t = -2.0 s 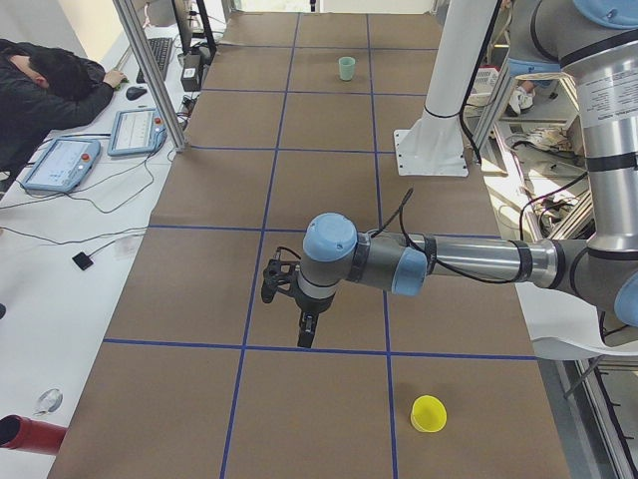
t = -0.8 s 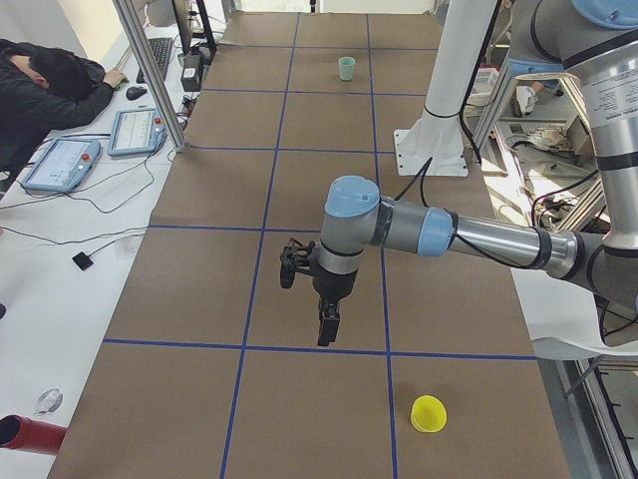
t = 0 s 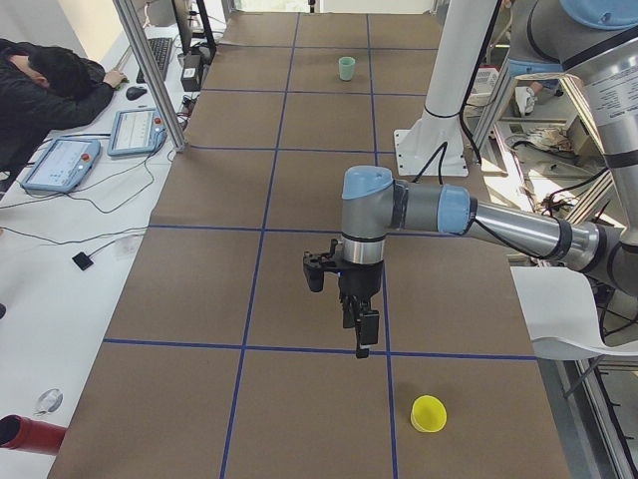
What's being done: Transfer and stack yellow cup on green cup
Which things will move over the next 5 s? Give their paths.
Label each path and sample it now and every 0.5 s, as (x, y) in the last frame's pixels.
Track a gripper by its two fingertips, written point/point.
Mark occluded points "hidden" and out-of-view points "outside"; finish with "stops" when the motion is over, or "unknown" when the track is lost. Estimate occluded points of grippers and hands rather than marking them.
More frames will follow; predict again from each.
yellow cup: (428, 414) (428, 414) (428, 414) (428, 414) (428, 414) (428, 414) (428, 414) (428, 414) (428, 417) (428, 421) (411, 428)
robot's left gripper: (361, 357)/(349, 329) (377, 335)/(357, 319) (395, 320)/(367, 315) (418, 326)/(385, 331) (428, 348)/(394, 358) (428, 361)/(396, 373) (434, 372)/(402, 386) (436, 388)/(404, 402) (441, 406)/(409, 421) (445, 421)/(414, 436) (447, 438)/(422, 449)

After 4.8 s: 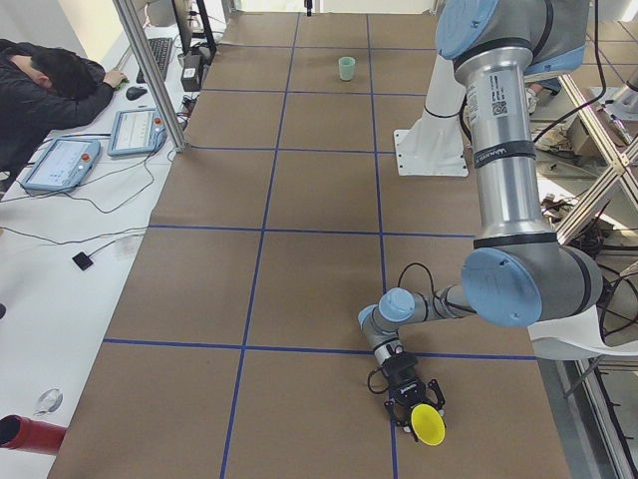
yellow cup: (428, 424) (385, 434) (342, 444) (293, 396) (241, 326) (226, 260) (252, 196) (277, 152) (295, 133) (311, 127) (327, 120)
robot's left gripper: (445, 429)/(418, 442) (449, 452)/(421, 462) (381, 461)/(353, 462) (274, 440)/(254, 428) (213, 368)/(207, 349) (215, 263)/(223, 244) (242, 204)/(255, 188) (273, 159)/(285, 144) (303, 135)/(314, 120) (322, 128)/(333, 114) (326, 126)/(336, 113)
robot's right gripper: (309, 21)/(306, 13) (309, 21)/(306, 13) (309, 21)/(306, 14) (307, 21)/(304, 14) (305, 25)/(301, 17) (294, 43)/(292, 36) (286, 69)/(287, 62) (294, 94)/(298, 90) (300, 106)/(304, 102) (307, 104)/(310, 102) (312, 104)/(315, 102)

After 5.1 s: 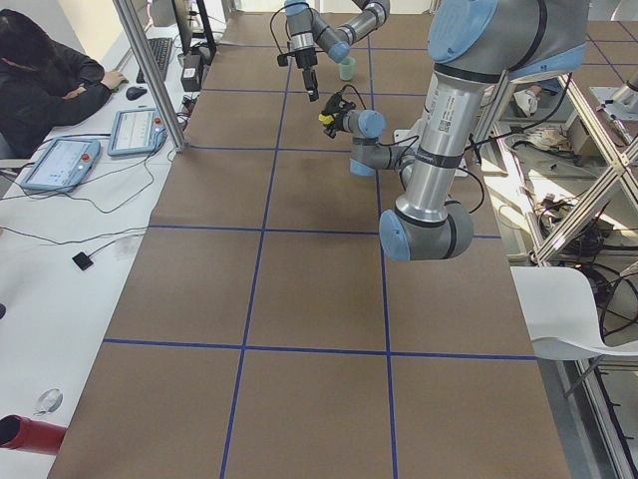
yellow cup: (330, 119) (329, 114) (329, 110) (329, 109) (329, 109) (329, 108) (329, 108) (329, 108) (328, 108) (322, 104) (303, 92)
robot's left gripper: (326, 125)/(336, 112) (326, 118)/(336, 104) (326, 117)/(336, 104) (326, 118)/(336, 104) (326, 116)/(336, 102) (326, 114)/(336, 101) (326, 115)/(336, 101) (326, 114)/(336, 101) (324, 116)/(338, 97) (322, 117)/(335, 98) (319, 123)/(332, 104)
robot's right gripper: (313, 105)/(316, 103) (320, 109)/(322, 107) (323, 111)/(325, 109) (325, 111)/(327, 109) (326, 110)/(327, 109) (326, 111)/(327, 110) (327, 111)/(328, 110) (327, 110)/(327, 110) (327, 110)/(327, 110) (322, 107)/(322, 107) (301, 95)/(301, 95)

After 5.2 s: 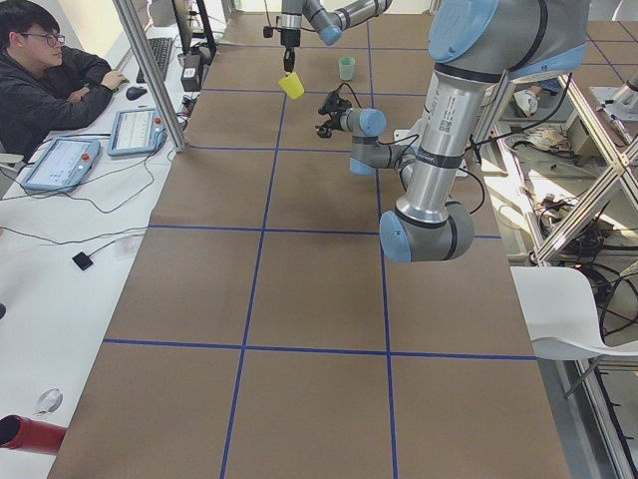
yellow cup: (291, 86) (298, 61) (305, 36) (324, 40) (341, 44) (342, 47) (344, 50) (345, 53) (345, 55) (345, 58) (346, 63)
robot's left gripper: (317, 127)/(330, 108) (314, 145)/(326, 126) (297, 161)/(307, 142) (290, 172)/(300, 153) (289, 175)/(299, 156) (288, 178)/(297, 159) (287, 181)/(297, 162) (287, 182)/(296, 163) (287, 182)/(296, 163) (287, 182)/(296, 163) (277, 191)/(287, 171)
robot's right gripper: (288, 85)/(288, 85) (284, 57)/(284, 57) (303, 33)/(303, 32) (323, 28)/(322, 28) (336, 41)/(336, 40) (340, 46)/(340, 45) (340, 48)/(340, 47) (340, 50)/(340, 49) (340, 51)/(340, 50) (341, 55)/(340, 51) (343, 54)/(339, 44)

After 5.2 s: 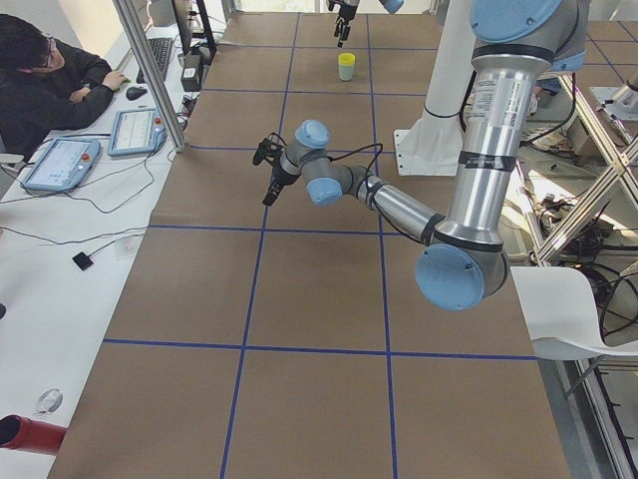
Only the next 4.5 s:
robot's left gripper: (264, 205)/(275, 185) (228, 244)/(247, 226) (213, 302)/(234, 274) (223, 369)/(242, 332) (229, 389)/(247, 351) (235, 356)/(249, 318) (270, 345)/(282, 309) (277, 346)/(287, 311) stops
robot's right gripper: (338, 50)/(334, 40) (322, 40)/(317, 29) (316, 23)/(312, 14) (317, 15)/(315, 8) (319, 15)/(317, 7) stops

